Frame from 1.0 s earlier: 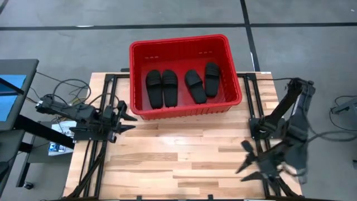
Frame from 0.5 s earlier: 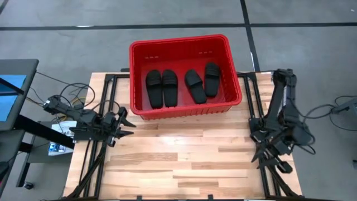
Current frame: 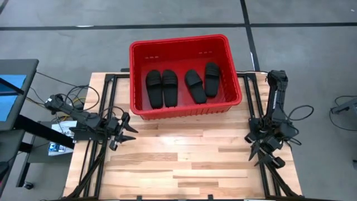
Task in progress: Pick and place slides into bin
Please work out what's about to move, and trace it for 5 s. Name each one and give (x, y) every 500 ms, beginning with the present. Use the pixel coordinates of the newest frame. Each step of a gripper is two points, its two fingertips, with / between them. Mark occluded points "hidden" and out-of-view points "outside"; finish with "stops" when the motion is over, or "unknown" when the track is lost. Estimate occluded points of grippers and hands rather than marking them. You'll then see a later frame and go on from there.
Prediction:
robot's right gripper: (255, 166)/(250, 162) (251, 166)/(247, 162) (245, 164)/(242, 160) stops

